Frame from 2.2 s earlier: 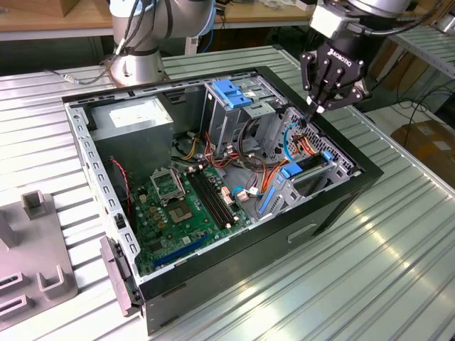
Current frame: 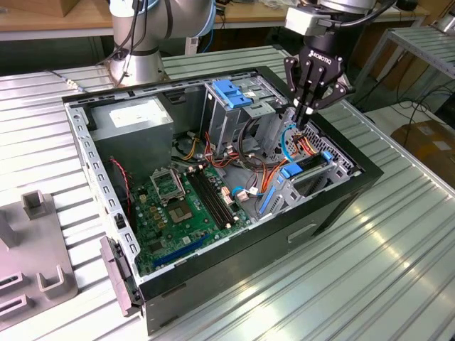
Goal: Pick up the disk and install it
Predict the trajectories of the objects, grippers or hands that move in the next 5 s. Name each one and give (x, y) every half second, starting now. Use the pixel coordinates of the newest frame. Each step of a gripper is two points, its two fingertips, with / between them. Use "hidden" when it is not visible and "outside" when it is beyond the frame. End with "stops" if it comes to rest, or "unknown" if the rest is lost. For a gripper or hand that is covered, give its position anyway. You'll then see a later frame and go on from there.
gripper: (300, 121)/(303, 123) (300, 123)/(303, 125) (301, 125)/(301, 125) (301, 126)/(301, 127) (299, 126)/(302, 128) (299, 127)/(306, 131) (301, 131)/(306, 134) (302, 132)/(305, 134) (305, 136)/(307, 138) (301, 139)/(304, 140) (301, 140)/(303, 142)

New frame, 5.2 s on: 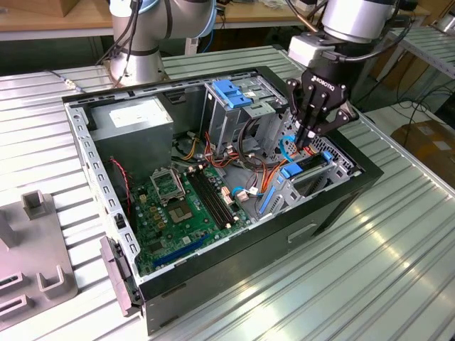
gripper: (302, 142)/(305, 144) (306, 146)/(308, 148) (309, 146)/(311, 148) (308, 146)/(310, 149) (311, 150)/(313, 152) stops

